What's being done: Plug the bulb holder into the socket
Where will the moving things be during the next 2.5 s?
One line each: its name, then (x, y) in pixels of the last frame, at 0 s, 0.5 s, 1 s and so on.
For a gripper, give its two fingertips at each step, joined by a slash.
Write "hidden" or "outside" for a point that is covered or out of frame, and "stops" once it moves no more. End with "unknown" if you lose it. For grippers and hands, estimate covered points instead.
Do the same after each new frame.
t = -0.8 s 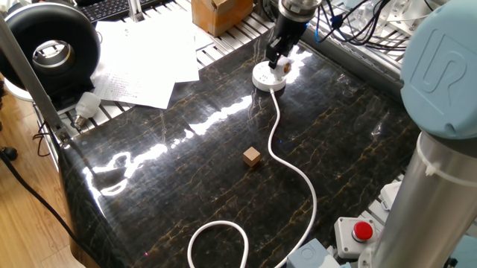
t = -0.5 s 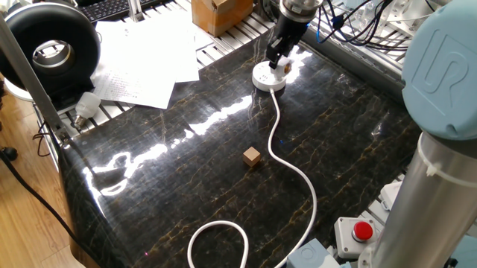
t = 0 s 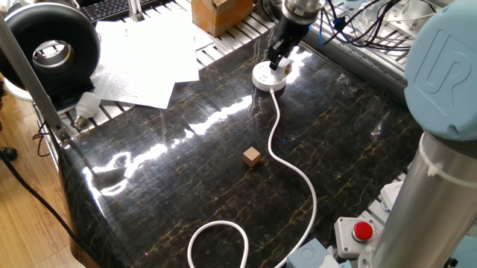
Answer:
gripper: (279, 64)/(279, 64) (274, 68)/(283, 60) (274, 67)/(288, 49) (273, 61)/(284, 45) (269, 52)/(272, 49) (258, 56)/(259, 55)

